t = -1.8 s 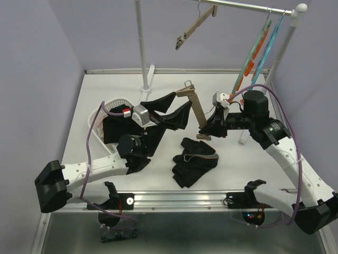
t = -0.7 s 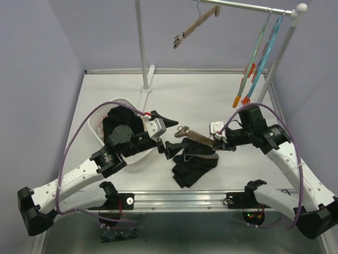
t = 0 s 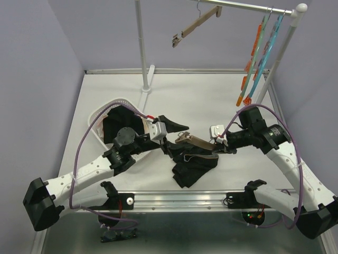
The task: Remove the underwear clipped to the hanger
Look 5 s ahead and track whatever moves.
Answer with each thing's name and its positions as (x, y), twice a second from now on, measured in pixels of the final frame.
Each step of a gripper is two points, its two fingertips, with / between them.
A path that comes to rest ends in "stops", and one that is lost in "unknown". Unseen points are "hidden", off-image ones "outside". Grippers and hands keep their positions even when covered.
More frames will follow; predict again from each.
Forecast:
wooden clip hanger: (199, 142) (199, 141) (199, 141) (198, 141) (185, 142) (175, 141) (174, 131) (173, 123) (171, 119) (172, 123) (175, 131)
robot's left gripper: (189, 128)/(193, 144) (193, 130)/(196, 142) (197, 136)/(198, 140) (195, 133)/(196, 138) (188, 134)/(190, 139) (183, 130)/(184, 135) (178, 114)/(181, 118) (173, 103)/(176, 107) (168, 97)/(170, 100) (164, 106)/(168, 111) (150, 111)/(163, 129)
robot's right gripper: (211, 151)/(211, 148) (210, 151)/(210, 149) (210, 151)/(210, 148) (211, 155)/(210, 144) (211, 159)/(210, 138) (209, 157)/(209, 136) (198, 152)/(196, 134) (185, 143)/(183, 127) (178, 134)/(177, 132) (182, 138)/(181, 136) (188, 142)/(188, 139)

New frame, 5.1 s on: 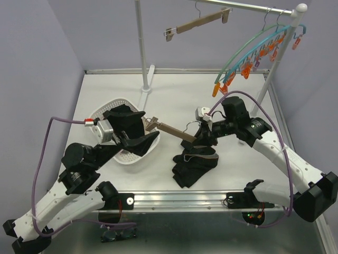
wooden clip hanger: (176, 133) (183, 147) (189, 152) (192, 154) (194, 154) (195, 154) (195, 155) (195, 156) (195, 156) (195, 153) (192, 137)
robot's left gripper: (147, 112)/(161, 130) (170, 119)/(178, 138) (193, 133)/(196, 150) (193, 141)/(195, 157) (193, 150)/(195, 163) (195, 155)/(196, 164) (195, 158)/(197, 164) (196, 159)/(198, 164) (195, 160)/(197, 162) (196, 158)/(198, 160) (186, 149)/(188, 150)
robot's right gripper: (191, 143)/(191, 141) (207, 152)/(207, 150) (210, 154)/(209, 152) (215, 152)/(215, 150) (220, 148)/(219, 146) (222, 149)/(221, 146) (223, 149)/(222, 146) (223, 148)/(223, 146) (224, 149)/(224, 146) (222, 155)/(220, 134) (225, 148)/(228, 124)

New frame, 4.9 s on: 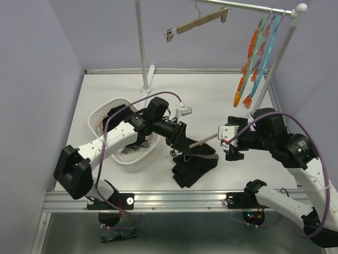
wooden clip hanger: (195, 144) (180, 108) (165, 71) (152, 48) (155, 33) (164, 17) (165, 11) (164, 7) (165, 7) (164, 8) (162, 10)
robot's left gripper: (189, 151)/(191, 153) (172, 128)/(175, 129) (160, 83)/(163, 81) (151, 60)/(154, 57) (157, 45)/(158, 41) (167, 28)/(167, 24) (168, 25)/(168, 20) (168, 18)/(167, 12) (169, 21)/(169, 16) (169, 21)/(169, 16) (165, 30)/(166, 15)
robot's right gripper: (223, 149)/(225, 126) (231, 146)/(238, 121) (229, 155)/(234, 131) (228, 157)/(234, 134) (226, 159)/(232, 136) (226, 161)/(231, 138) (226, 162)/(231, 140) (225, 163)/(230, 140) stops

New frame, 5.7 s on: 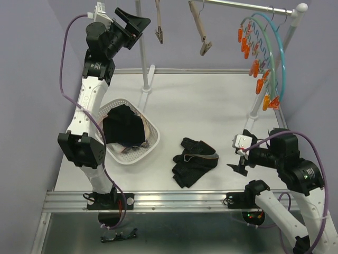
black underwear: (194, 161) (194, 161) (194, 161) (194, 161) (195, 161) (168, 141) (124, 107) (118, 113) (121, 115) stops
robot's left gripper: (140, 32)/(148, 20) (117, 73)/(134, 72) (154, 117)/(167, 129) (183, 148)/(196, 162) (195, 154)/(201, 160) (187, 143)/(187, 143) (117, 101)/(117, 101) (114, 113)/(114, 113) (112, 117)/(128, 114) (111, 114)/(130, 112) (115, 117)/(134, 117)
robot's right gripper: (226, 163)/(232, 141) (224, 149)/(235, 131) (221, 144)/(234, 131) (223, 141)/(237, 129) (225, 139)/(240, 128) (226, 139)/(240, 127) (226, 139)/(240, 127) (226, 139)/(240, 127) (227, 139)/(242, 127) (228, 138)/(243, 127) (227, 142)/(241, 131)

